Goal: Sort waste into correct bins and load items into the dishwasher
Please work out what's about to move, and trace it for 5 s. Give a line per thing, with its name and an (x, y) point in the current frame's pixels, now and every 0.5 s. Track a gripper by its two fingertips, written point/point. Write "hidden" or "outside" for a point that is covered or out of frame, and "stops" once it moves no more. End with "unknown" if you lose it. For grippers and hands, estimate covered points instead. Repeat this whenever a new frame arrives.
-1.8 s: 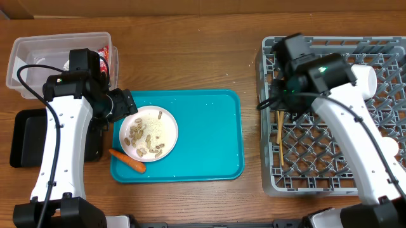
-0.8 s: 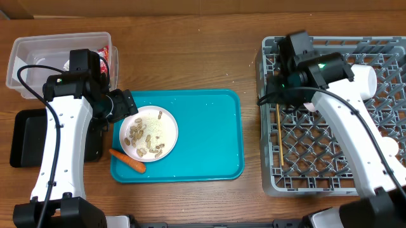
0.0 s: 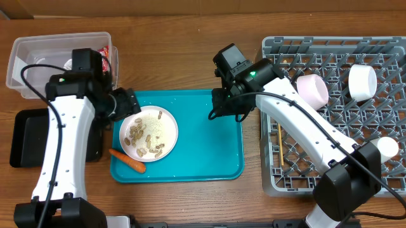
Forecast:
pale pink plate: (148, 134) (148, 134) (148, 134) (148, 134) (151, 133) (146, 130) (141, 124) (135, 118) (115, 117) (88, 121) (76, 124)
rice and peanuts: (147, 135) (147, 135) (147, 135) (147, 135) (150, 134) (144, 132) (139, 126) (133, 120) (113, 119) (87, 123) (71, 134)
robot's left gripper: (113, 121)/(140, 109) (159, 119)/(186, 115) (174, 126)/(191, 124) (176, 128)/(191, 127) (177, 131)/(181, 131) (175, 130)/(175, 130) (170, 122)/(170, 122) (163, 120)/(163, 120) (148, 111)/(148, 111) (114, 110)/(114, 110) (95, 109)/(95, 109)
robot's right gripper: (218, 110)/(230, 109) (263, 101)/(277, 103) (291, 97)/(306, 101) (291, 98)/(306, 101) (291, 99)/(306, 102) (292, 104)/(307, 107) (298, 107)/(314, 110) stops

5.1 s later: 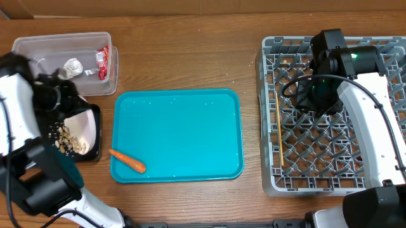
pale pink plate: (74, 124) (75, 114) (71, 112) (68, 111) (84, 103) (181, 55) (262, 56) (292, 63) (288, 75) (279, 82) (278, 83)
robot's left gripper: (90, 107)/(90, 107) (74, 99)/(74, 99) (73, 98)/(73, 98) (65, 101)/(65, 101) (85, 93)/(85, 93) (192, 59)/(192, 59) (288, 51)/(288, 51) (303, 60)/(303, 60) (285, 75)/(294, 71) (243, 76)/(267, 68) (155, 93)/(186, 80)
robot's right gripper: (300, 107)/(316, 110) (300, 107)/(316, 110) (300, 107)/(316, 110) (300, 108)/(316, 111) (321, 106)/(338, 112) (338, 110)/(354, 119) (352, 118)/(369, 128) (354, 118)/(370, 128) (354, 117)/(370, 127) (354, 117)/(370, 127) (347, 112)/(367, 124)

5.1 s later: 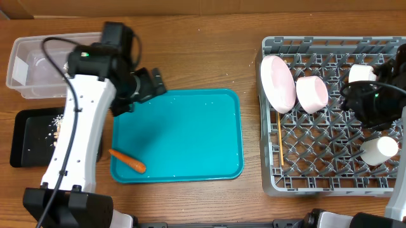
orange carrot: (128, 161) (129, 160) (131, 158) (132, 157) (137, 154) (138, 154) (138, 151) (124, 137) (67, 133) (62, 142) (65, 148)
robot's left gripper: (135, 106)/(166, 91) (93, 132)/(123, 109) (115, 168)/(138, 144) (127, 159)/(134, 152) (105, 128)/(115, 119) (127, 152)/(147, 141) (139, 158)/(147, 153) (132, 133)/(138, 130) (66, 137)/(70, 132) (66, 147)/(69, 142) (67, 156)/(77, 139)
robot's right gripper: (338, 108)/(358, 119) (264, 103)/(283, 102) (261, 104)/(280, 103) (265, 107)/(284, 106) (267, 107)/(287, 106) (267, 112)/(290, 111) (267, 114)/(290, 113) (269, 116)/(291, 115) (271, 117)/(294, 117) stops

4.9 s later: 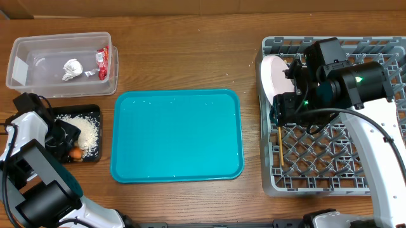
robot's left gripper: (67, 156)/(76, 140) (55, 120)/(70, 101) (107, 141)/(139, 132) (94, 145)/(132, 137) (93, 165)/(131, 158) (94, 170)/(132, 163) (94, 170)/(132, 163) (95, 170)/(132, 163) (95, 170)/(132, 163) (93, 169)/(131, 162) (102, 134)/(137, 131)
robot's right gripper: (271, 118)/(294, 117) (260, 86)/(290, 83) (267, 99)/(299, 101) (286, 113)/(320, 114) (291, 133)/(326, 135) (299, 134)/(335, 136) (297, 127)/(332, 124) (286, 132)/(320, 127) stops

